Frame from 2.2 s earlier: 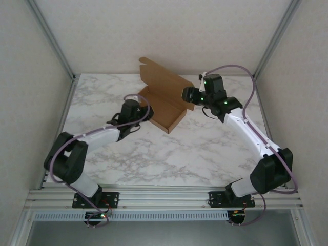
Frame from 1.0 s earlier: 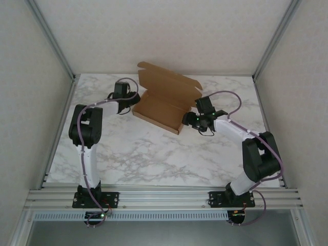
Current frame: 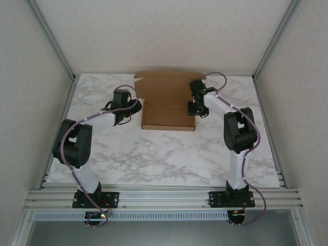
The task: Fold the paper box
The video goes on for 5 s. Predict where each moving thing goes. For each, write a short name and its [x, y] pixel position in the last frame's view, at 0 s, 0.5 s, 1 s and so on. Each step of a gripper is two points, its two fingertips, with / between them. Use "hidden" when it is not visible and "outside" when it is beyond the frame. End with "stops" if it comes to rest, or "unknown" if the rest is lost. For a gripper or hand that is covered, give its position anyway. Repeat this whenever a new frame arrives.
brown cardboard box: [169, 100] [167, 99] [166, 99] [167, 101] [166, 101] [164, 100] [162, 99] [160, 100] [157, 103] stops
robot's left gripper: [135, 107]/[139, 105] [139, 112]/[143, 110] [141, 113]/[145, 111] [137, 111]/[143, 109] [136, 113]/[141, 112] [139, 112]/[142, 112] [137, 110]/[138, 110] [132, 116]/[135, 116] [123, 104]/[132, 103] [100, 89]/[118, 85] [92, 85]/[111, 80]
robot's right gripper: [192, 114]/[198, 114] [193, 114]/[194, 114] [193, 112]/[194, 111] [186, 115]/[196, 113] [186, 112]/[199, 113] [188, 112]/[200, 113] [188, 113]/[200, 114] [190, 113]/[201, 114] [189, 104]/[202, 104] [179, 84]/[191, 80] [184, 87]/[196, 79]

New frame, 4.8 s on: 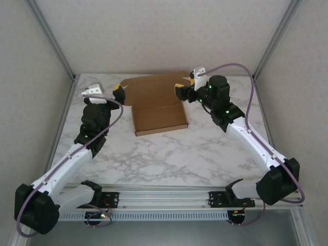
robot's left gripper: [96, 88]/[116, 84] [90, 91]/[108, 86] [104, 98]/[120, 98] [115, 88]/[128, 93] [124, 91]/[129, 94] [128, 93]/[132, 95] [128, 94]/[131, 95] [128, 95]/[131, 96] [131, 97]/[134, 100] stops
robot's right gripper: [177, 85]/[189, 79] [191, 91]/[201, 84] [191, 85]/[198, 79] [186, 85]/[191, 77] [182, 87]/[184, 84] [176, 89]/[178, 87] [180, 90]/[181, 89] [181, 83]/[185, 80] [181, 78]/[185, 71] [179, 77]/[181, 71] [178, 81]/[179, 81]

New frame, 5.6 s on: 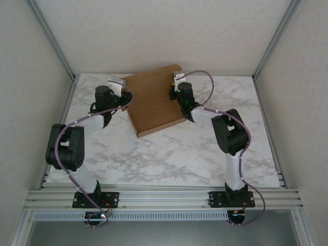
brown cardboard box: [155, 100] [156, 101] [157, 101] [157, 100] [158, 102] [159, 104] [159, 107] [159, 112] [159, 114] [160, 109] [161, 107]
robot's left gripper: [127, 90]/[132, 92] [125, 92]/[133, 93] [124, 96]/[128, 97] [128, 94]/[130, 94] [129, 91]/[132, 90] [131, 91]/[133, 90] [134, 99]/[137, 99] [132, 104]/[135, 104] [133, 107]/[134, 107] [134, 99]/[136, 100] [135, 101]/[139, 101]
robot's right gripper: [174, 84]/[174, 84] [177, 86]/[177, 86] [179, 86]/[179, 86] [179, 87]/[179, 87] [179, 89]/[179, 89] [180, 89]/[180, 89] [184, 98]/[185, 98] [184, 102]/[184, 102] [184, 103]/[184, 103] [184, 98]/[184, 98] [184, 95]/[184, 95]

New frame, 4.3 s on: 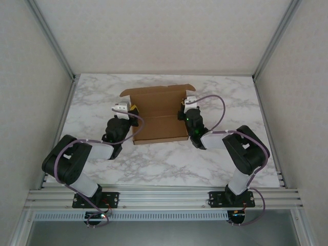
brown cardboard box: [159, 114] [160, 107] [161, 110] [162, 115] stops
robot's left gripper: [133, 106]/[135, 106] [135, 99]/[138, 99] [135, 105]/[139, 106] [135, 112]/[139, 113] [134, 114]/[138, 114] [136, 119]/[140, 120] [137, 124]/[140, 125] [135, 122]/[140, 123] [113, 122]/[119, 119] [94, 106]/[103, 101] [117, 96]/[124, 93]
robot's right gripper: [184, 102]/[184, 102] [185, 93]/[185, 93] [184, 97]/[184, 97] [182, 107]/[184, 107] [181, 109]/[184, 109] [180, 115]/[184, 114] [180, 119]/[186, 118] [204, 112]/[205, 112] [201, 88]/[201, 88] [184, 93]/[185, 93] [180, 113]/[182, 113]

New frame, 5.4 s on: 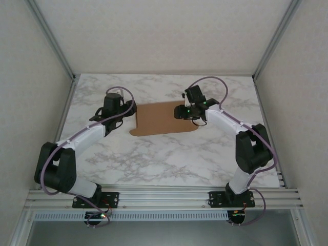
brown cardboard box: [163, 118] [163, 118] [163, 118] [163, 118] [163, 118] [163, 123] [165, 127] [164, 128] [162, 127] [159, 126] [157, 124]
robot's left gripper: [124, 107]/[133, 104] [132, 117]/[140, 114] [135, 118]/[140, 116] [136, 115]/[140, 114] [137, 115]/[140, 114] [138, 118]/[141, 117] [138, 122]/[143, 121] [138, 125]/[142, 124] [134, 123]/[135, 122] [132, 121]/[132, 121] [131, 120]/[131, 120]
robot's right gripper: [177, 114]/[186, 115] [187, 110]/[195, 112] [186, 115]/[191, 117] [186, 115]/[189, 116] [185, 115]/[188, 116] [187, 123]/[190, 125] [188, 128]/[194, 131] [189, 126]/[198, 131] [187, 122]/[196, 128] [183, 124]/[191, 131] [182, 122]/[191, 131]

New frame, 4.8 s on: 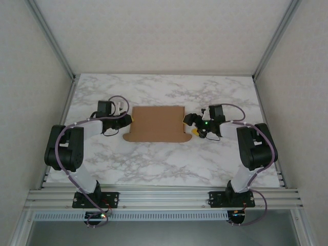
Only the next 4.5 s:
brown cardboard box: [158, 125] [157, 122] [157, 120] [159, 119] [160, 119] [160, 119] [160, 117] [159, 115] [158, 117] [156, 119]
robot's left gripper: [131, 121]/[131, 121] [131, 120]/[131, 120] [129, 119]/[129, 119] [120, 118]/[127, 116] [138, 125]/[148, 131] [143, 125]/[151, 133] [145, 122]/[152, 129] [145, 120]/[151, 127] [146, 119]/[152, 130] [153, 120]/[159, 135]
robot's right gripper: [183, 122]/[191, 131] [177, 119]/[184, 128] [171, 120]/[174, 125] [173, 119]/[177, 124] [173, 119]/[177, 124] [173, 119]/[177, 125] [172, 119]/[176, 124] [172, 118]/[175, 123] [170, 119]/[173, 124] [168, 120]/[171, 126]

